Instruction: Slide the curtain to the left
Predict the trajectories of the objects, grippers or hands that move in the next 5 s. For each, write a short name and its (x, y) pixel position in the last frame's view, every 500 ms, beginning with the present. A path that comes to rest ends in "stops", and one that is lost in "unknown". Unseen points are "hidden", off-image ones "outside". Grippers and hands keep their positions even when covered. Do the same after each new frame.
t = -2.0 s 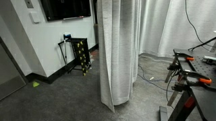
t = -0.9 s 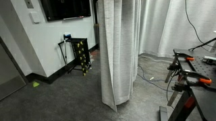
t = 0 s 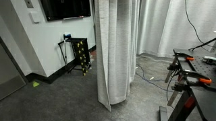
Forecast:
light gray curtain: (116, 51) (118, 51) (119, 52) (119, 52) (118, 52) (117, 53) (112, 53) (103, 54) (85, 54) (68, 57) (66, 57)

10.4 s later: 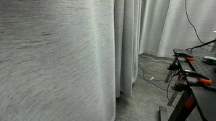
light gray curtain: (67, 58) (67, 58) (74, 56) (82, 55) (89, 54) (96, 54) (97, 54) (97, 54) (103, 54) (108, 55) (103, 55)

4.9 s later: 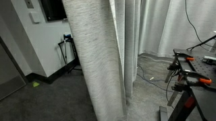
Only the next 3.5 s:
light gray curtain: (107, 55) (94, 54) (77, 56) (81, 55) (82, 55) (84, 55) (83, 55) (82, 55)

